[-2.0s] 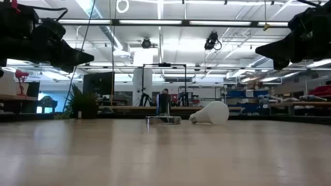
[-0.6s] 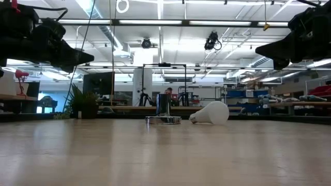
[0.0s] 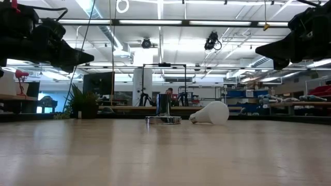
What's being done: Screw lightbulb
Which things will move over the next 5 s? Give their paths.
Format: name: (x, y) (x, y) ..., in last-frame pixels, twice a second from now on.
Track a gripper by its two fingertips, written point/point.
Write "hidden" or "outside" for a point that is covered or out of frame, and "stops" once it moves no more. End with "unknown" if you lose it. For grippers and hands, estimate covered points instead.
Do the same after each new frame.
robot's left gripper: (93, 58)/(93, 58) (93, 58)/(93, 58) (94, 40)/(94, 40) (91, 27)/(91, 27) (100, 53)/(100, 53) (106, 64)/(106, 64) (126, 41)/(126, 40) (162, 40)/(162, 38) (185, 69)/(184, 67) (196, 95)/(196, 99) (204, 108)/(201, 112)

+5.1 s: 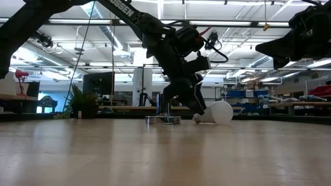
white light bulb: (216, 113) (221, 114) (229, 111) (245, 84) (263, 51) (248, 10) hidden hidden hidden hidden (157, 4)
robot's left gripper: (204, 108)/(201, 112) (206, 119)/(202, 123) (214, 114)/(214, 115) (237, 84)/(239, 83) (251, 57)/(253, 53) (236, 10)/(237, 5) outside outside outside (156, 5)/outside (156, 7)/(153, 1)
robot's right gripper: (256, 48)/(255, 48) (256, 47)/(255, 48) (256, 43)/(255, 44) (256, 43)/(255, 44) (256, 39)/(256, 40) outside/(267, 2) outside/(249, 2) (229, 2)/(228, 8) (202, 4)/(202, 10) outside/(184, 11) outside/(167, 7)

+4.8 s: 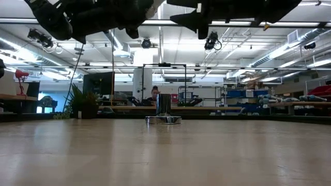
white light bulb: (156, 3) (158, 5) (160, 6) (160, 9) (162, 19) (165, 46) (164, 69) (164, 80) stops
robot's left gripper: (156, 8)/(153, 1) (156, 7)/(153, 1) (157, 17)/(154, 11) (157, 22)/(154, 15) (158, 36)/(156, 29) (145, 73)/(146, 71) (152, 98)/(152, 98) (154, 105)/(154, 105) stops
robot's right gripper: outside/(170, 17) outside/(160, 3) outside/(154, 2) outside/(154, 6) (150, 2)/(155, 15) (157, 41)/(163, 49) (152, 64)/(159, 69) (151, 73)/(158, 77) (151, 77)/(158, 80) (153, 84)/(162, 88) (152, 77)/(161, 81)

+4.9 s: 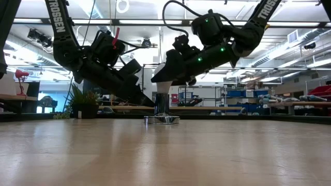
white light bulb: (164, 81) (164, 81) (167, 81) (171, 80) (181, 85) (213, 107) (278, 112) (277, 114) (276, 112) (267, 103) (267, 113)
chrome lamp socket: (162, 110) (162, 110) (165, 110) (169, 110) (173, 110) (177, 110) stops
robot's left gripper: (154, 105)/(154, 105) (154, 106)/(154, 106) (153, 115)/(153, 115) (157, 115)/(158, 115) (165, 112)/(165, 112) (168, 117)/(169, 117) (168, 114)/(169, 114) (168, 111)/(168, 111) (169, 111)/(169, 111) (175, 98)/(175, 97) (175, 98)/(175, 97)
robot's right gripper: (152, 80)/(161, 83) (155, 68)/(164, 74) (157, 56)/(164, 61) (168, 45)/(172, 54) (171, 56)/(175, 64) (177, 58)/(179, 66) (226, 69)/(225, 79) (249, 102)/(255, 111) (254, 122)/(259, 126) (237, 114)/(237, 114) (248, 98)/(247, 100)

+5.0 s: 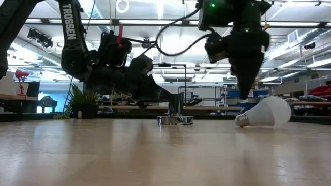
white light bulb: (267, 113) (258, 107) (249, 100) (240, 94) (232, 87) (224, 79) (221, 78) (219, 77) (219, 78) (216, 71) (204, 49)
robot's left gripper: (175, 98)/(175, 97) (174, 98)/(174, 98) (176, 95)/(176, 94) (196, 68)/(196, 64) (199, 68)/(199, 59) (196, 54)/(195, 45) (197, 65)/(198, 56) (198, 67)/(199, 60) (198, 66)/(199, 62) (198, 63)/(199, 59) (185, 52)/(186, 49)
robot's right gripper: (248, 98)/(247, 100) (269, 118)/(256, 117) (267, 123)/(259, 121) (221, 89)/(218, 89) (212, 77)/(209, 79) (213, 76)/(209, 78) (206, 72)/(203, 75) (205, 72)/(202, 75) (204, 73)/(202, 75) (200, 47)/(198, 49) (215, 32)/(215, 33)

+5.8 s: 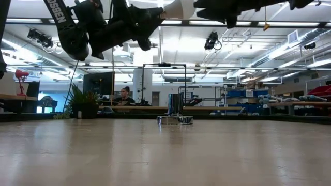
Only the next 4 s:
white light bulb: (180, 8) (177, 5) (175, 5) (174, 5) (172, 5) stops
robot's left gripper: (164, 15)/(163, 10) (165, 18)/(164, 12) (167, 22)/(165, 16) (168, 22)/(166, 17) (171, 21)/(169, 15) stops
robot's right gripper: (194, 5)/(196, 14) (188, 3)/(189, 3) outside/(187, 1) outside outside outside outside/(181, 12) outside/(180, 12) outside/(174, 11)

